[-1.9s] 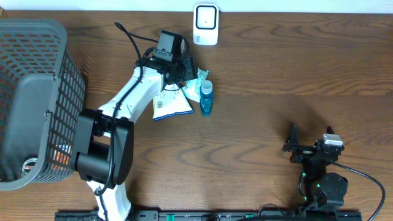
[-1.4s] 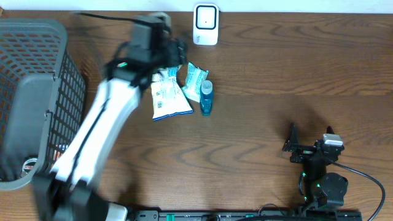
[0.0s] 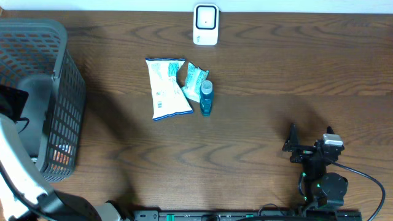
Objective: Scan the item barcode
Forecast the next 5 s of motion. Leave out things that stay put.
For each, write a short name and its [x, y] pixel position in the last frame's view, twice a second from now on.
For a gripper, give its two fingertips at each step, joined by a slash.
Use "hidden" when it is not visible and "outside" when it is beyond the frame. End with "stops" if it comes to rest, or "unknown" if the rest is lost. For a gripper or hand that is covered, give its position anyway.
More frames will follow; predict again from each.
robot's left gripper: outside/[14, 103] [10, 152]/[22, 122] [17, 163]/[26, 135] [25, 167]/[36, 141] [28, 165]/[36, 148] [26, 172]/[35, 155] [29, 165]/[31, 161] [28, 164]/[30, 160] [22, 178]/[34, 156] [31, 168]/[31, 167] [32, 166]/[32, 165]

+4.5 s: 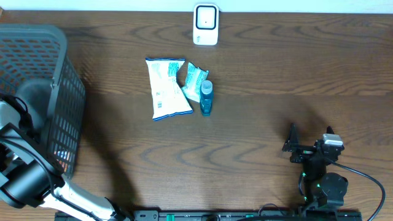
dark green box with white ring: hidden hidden hidden hidden hidden hidden hidden hidden hidden [29, 145] [6, 120]
robot's left gripper: [31, 168]/[31, 167] [32, 166]/[32, 165] [16, 154]/[29, 123] [28, 170]/[42, 140] [32, 186]/[38, 157] [33, 187]/[37, 158] [31, 177]/[34, 153] [37, 168]/[41, 144] [40, 161]/[45, 146] [37, 154]/[41, 137] outside

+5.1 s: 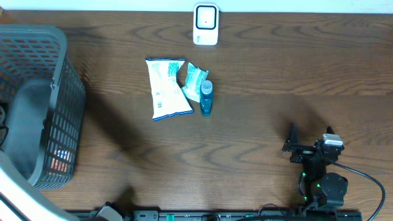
dark green box with white ring: [1, 114] [68, 65] [132, 70] [143, 90] [140, 96] stops
robot's left gripper: outside [54, 66]/[66, 52] [123, 68]/[139, 60] [132, 90]/[149, 85] [129, 91]/[145, 88] [123, 90]/[150, 85] [77, 54]/[111, 39] outside/[7, 84] [17, 141]/[25, 109] [39, 150]/[47, 122] [51, 160]/[60, 132]

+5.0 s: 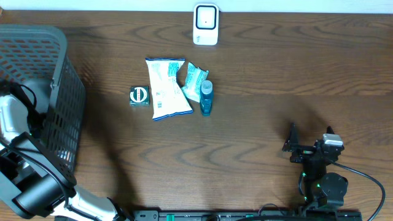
orange and white tissue pack: [60, 161] hidden hidden [62, 155] hidden hidden [121, 54] hidden hidden hidden hidden
robot's left gripper: [51, 160]/[60, 132] [58, 163]/[66, 141] [61, 162]/[66, 147] [62, 153]/[63, 152] [14, 113]/[14, 112] [25, 79]/[26, 77] [120, 56]/[122, 55] [182, 32]/[183, 32] [252, 68]/[254, 69] [250, 90]/[251, 91] [249, 99]/[250, 99]

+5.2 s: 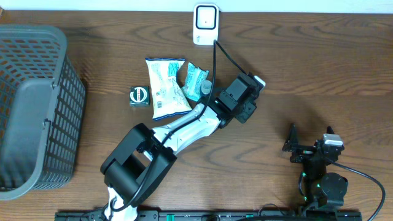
robot's left gripper: [247, 101]/[249, 103] [239, 92]/[253, 102] [218, 55]/[250, 74] [117, 53]/[153, 48] [72, 66]/[103, 48] [54, 79]/[83, 57] [73, 76]/[103, 60] [81, 66]/[111, 57] [108, 77]/[137, 72] [117, 79]/[146, 74] [117, 79]/[146, 74]

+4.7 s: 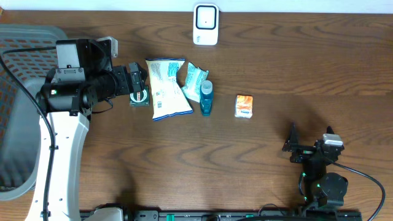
robot's right gripper: [293, 124]/[326, 127] [293, 124]/[326, 127] [293, 124]/[326, 127] [293, 124]/[326, 127] [293, 124]/[326, 127] [293, 124]/[326, 127] [293, 124]/[326, 127] [285, 124]/[314, 125] [286, 122]/[306, 118] [369, 133]/[386, 121] [307, 53]/[342, 47]

